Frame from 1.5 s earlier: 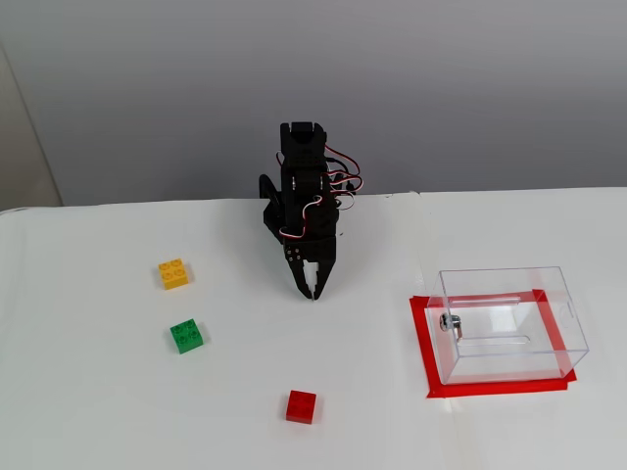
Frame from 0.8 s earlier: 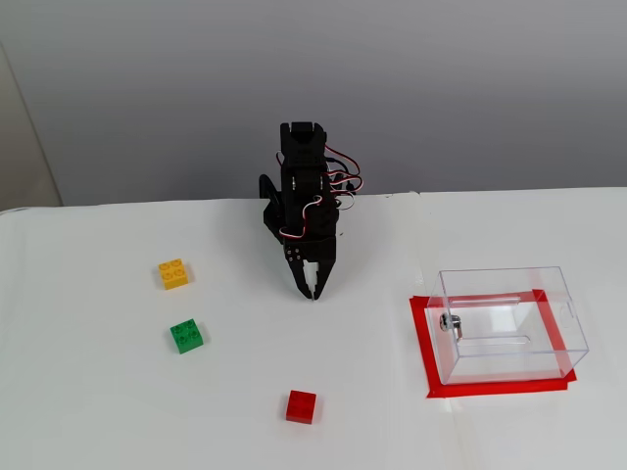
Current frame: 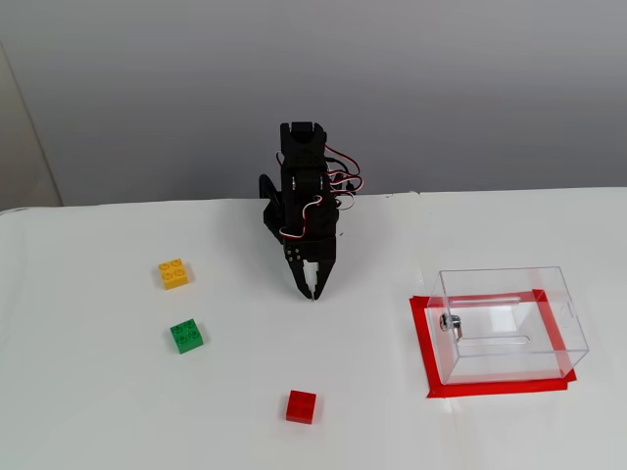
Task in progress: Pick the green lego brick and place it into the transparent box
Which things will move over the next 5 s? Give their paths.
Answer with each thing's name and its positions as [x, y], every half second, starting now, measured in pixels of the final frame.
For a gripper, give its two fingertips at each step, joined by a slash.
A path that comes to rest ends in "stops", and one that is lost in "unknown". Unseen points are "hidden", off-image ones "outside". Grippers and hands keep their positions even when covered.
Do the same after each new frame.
black robot gripper: [311, 298]/[315, 299] [311, 298]/[315, 299] [311, 298]/[315, 299] [304, 295]/[309, 296] [295, 292]/[300, 293] [277, 296]/[282, 298] [257, 302]/[261, 305] [237, 308]/[239, 311] [211, 322]/[213, 325] [196, 321]/[205, 336] [183, 316]/[202, 346]

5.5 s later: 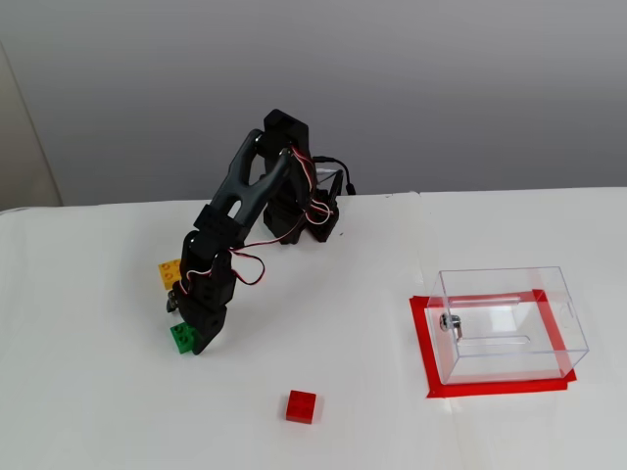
green lego brick: [185, 336] [185, 337] [185, 339] [212, 323] [240, 307] [280, 292] [370, 283] [445, 277] [490, 286] [514, 293] [505, 330]
black robot gripper: [171, 313]/[196, 354] [175, 324]/[196, 354] [178, 332]/[192, 353] [202, 320]/[222, 336] [225, 308]/[253, 318] [262, 298]/[295, 300] [355, 296]/[385, 284] [432, 293]/[456, 271] [480, 303]/[497, 279] [508, 304]/[522, 280] [508, 308]/[522, 282]

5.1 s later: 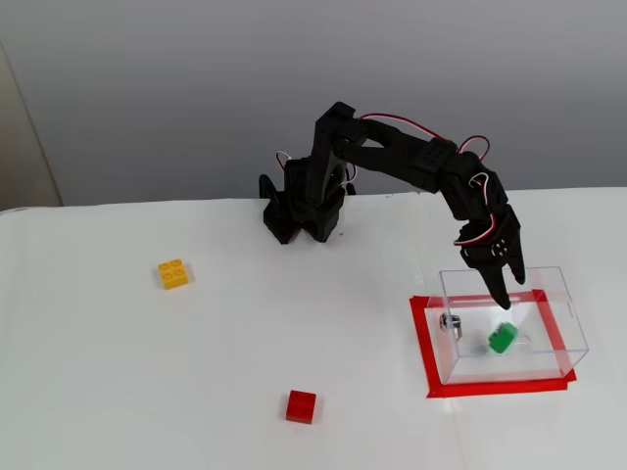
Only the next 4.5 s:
green lego brick: [503, 338] [511, 335] [515, 333] stops
black robot gripper: [507, 308]/[522, 283] [513, 298]/[522, 283] [503, 291]/[508, 284] [468, 288]/[474, 286] [385, 283]/[392, 283] [334, 287]/[341, 288] [319, 298]/[326, 299] [313, 310]/[320, 311] [310, 308]/[316, 309] [309, 301]/[315, 302]

